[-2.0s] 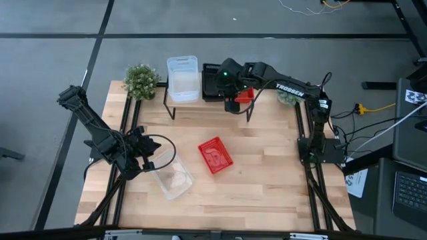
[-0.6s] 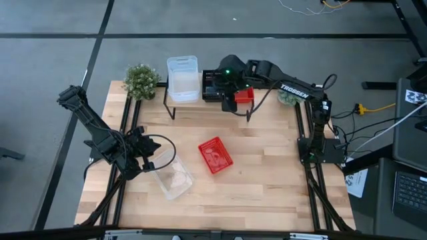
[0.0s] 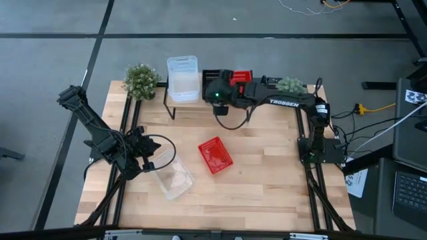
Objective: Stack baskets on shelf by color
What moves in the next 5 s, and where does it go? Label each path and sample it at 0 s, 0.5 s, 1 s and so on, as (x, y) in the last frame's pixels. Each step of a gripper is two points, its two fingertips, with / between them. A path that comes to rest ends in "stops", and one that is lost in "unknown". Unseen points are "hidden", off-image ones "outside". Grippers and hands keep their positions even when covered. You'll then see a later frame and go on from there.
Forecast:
red plastic basket: (216, 155) (216, 155) (216, 155) (216, 155) (216, 155) (215, 155) (215, 155) (218, 151) (237, 92) (239, 79) (241, 81)
robot's right gripper: (215, 92)/(216, 85) (212, 90)/(212, 83) (237, 133)/(236, 126) (256, 158)/(253, 151) (229, 176)/(225, 169) (224, 167)/(221, 160) (226, 173)/(223, 167) (226, 167)/(226, 167) (237, 115)/(237, 115) (242, 95)/(242, 95) (243, 98)/(243, 98)

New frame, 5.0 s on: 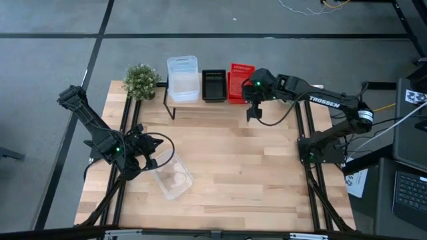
clear plastic basket: (171, 174) (171, 174) (171, 174) (171, 174) (171, 174) (171, 174) (171, 174) (171, 174) (172, 175) (173, 176) (174, 150)
robot's left gripper: (164, 141)/(164, 141) (164, 142)/(164, 142) (164, 142)/(164, 142) (164, 142)/(164, 142) (169, 147)/(169, 147) (183, 161)/(183, 161) (185, 180)/(185, 180) (185, 190)/(186, 194) (183, 187)/(184, 191) (185, 188)/(185, 189) (183, 180)/(183, 180)
robot's right gripper: (243, 98)/(243, 98) (244, 97)/(244, 93) (245, 99)/(246, 94) (240, 106)/(241, 99) (257, 144)/(256, 139) (262, 156)/(261, 151) (261, 156)/(261, 150) (261, 151)/(260, 146) stops

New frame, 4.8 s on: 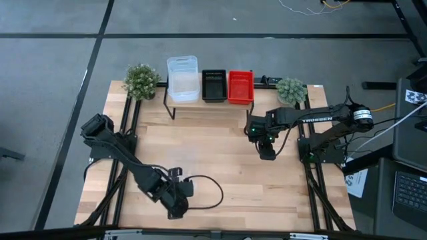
clear plastic basket: (173, 176) (175, 110) (177, 59) (181, 67) (180, 69) (181, 72) (182, 75) stops
robot's left gripper: (186, 195)/(186, 195) (185, 140)/(185, 140) (183, 80)/(183, 80) (184, 86)/(184, 86) (185, 88)/(185, 88) (185, 89)/(185, 89) (184, 86)/(185, 90) (181, 84)/(181, 89) (171, 111)/(171, 115) (177, 133)/(176, 137) (176, 133)/(175, 137)

